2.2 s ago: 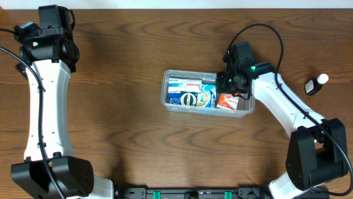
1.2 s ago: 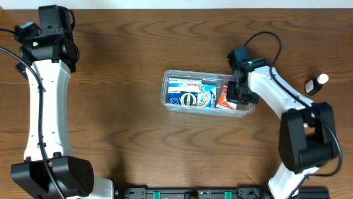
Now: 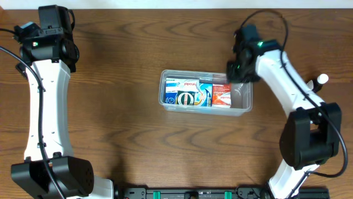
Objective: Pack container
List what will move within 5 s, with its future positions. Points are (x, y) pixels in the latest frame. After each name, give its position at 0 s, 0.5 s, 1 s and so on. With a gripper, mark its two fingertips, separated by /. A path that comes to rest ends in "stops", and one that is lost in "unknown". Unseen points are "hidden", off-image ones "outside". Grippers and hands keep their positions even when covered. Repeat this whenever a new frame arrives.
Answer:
dark bottle with white cap: (316, 85) (316, 85) (316, 85) (316, 85) (316, 85) (316, 85) (316, 85) (315, 83) (293, 68) (264, 53) (241, 74)
robot's right gripper: (236, 77)/(236, 77) (283, 54)/(300, 58) (325, 62)/outside (314, 76)/(338, 79) (312, 76)/(331, 77) (311, 80)/(325, 81) (313, 80)/(323, 81) (315, 78)/(321, 80) (293, 59)/(299, 60) (263, 49)/(269, 49) (236, 69)/(241, 68)

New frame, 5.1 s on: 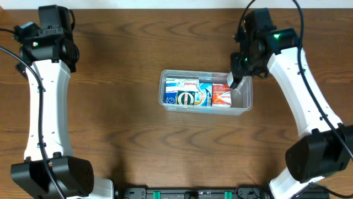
dark bottle with white cap: (236, 78) (238, 89) (239, 90) (240, 92) (242, 92) stops
robot's right gripper: (235, 72)/(241, 72) (236, 82)/(242, 81) (236, 82)/(241, 82) (235, 87)/(240, 86) (239, 86)/(244, 86) (239, 85)/(245, 85) (236, 84)/(250, 84) (238, 69)/(251, 69) (242, 71)/(242, 71) (233, 82)/(233, 82) (231, 84)/(231, 84)

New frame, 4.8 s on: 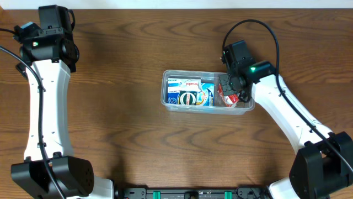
robot's right gripper: (232, 84)/(232, 84) (234, 86)/(234, 86) (235, 85)/(235, 85) (234, 86)/(234, 86) (233, 87)/(233, 87) (229, 87)/(229, 87) (234, 84)/(234, 84) (234, 87)/(234, 87) (223, 88)/(223, 88) (220, 79)/(220, 79) (221, 67)/(249, 57)

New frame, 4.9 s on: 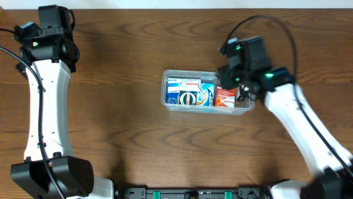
robot's left gripper: (27, 75)/(55, 57) (27, 75)/(55, 57) (27, 75)/(55, 57) (27, 75)/(55, 57) (27, 75)/(55, 57) (27, 75)/(55, 57) (27, 75)/(55, 57) (27, 75)/(55, 57) (27, 75)/(55, 57) (27, 85)/(55, 66) (52, 133)/(78, 113)
robot's right gripper: (218, 72)/(236, 65) (242, 68)/(277, 55) (253, 71)/(292, 59) (262, 94)/(301, 85) (256, 107)/(291, 102) (250, 112)/(281, 107) (247, 114)/(278, 109) stops

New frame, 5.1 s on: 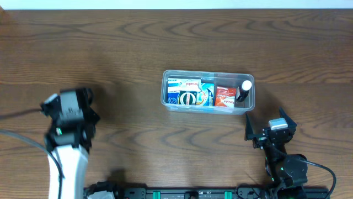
robot's left gripper: (59, 136)/(83, 116) (81, 138)/(101, 120) (84, 130)/(106, 116) (84, 126)/(108, 114) (93, 117)/(121, 114) (90, 116)/(120, 113) stops
robot's right gripper: (247, 114)/(278, 109) (247, 114)/(278, 109) (247, 114)/(278, 109) (247, 114)/(278, 109) (247, 114)/(278, 109) (247, 114)/(278, 109) (247, 114)/(278, 109) (247, 114)/(278, 109) (247, 114)/(278, 109) (247, 114)/(278, 109) (254, 112)/(286, 109)

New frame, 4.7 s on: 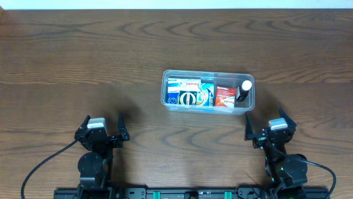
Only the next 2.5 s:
robot's right gripper: (247, 114)/(278, 109) (258, 112)/(290, 110) stops

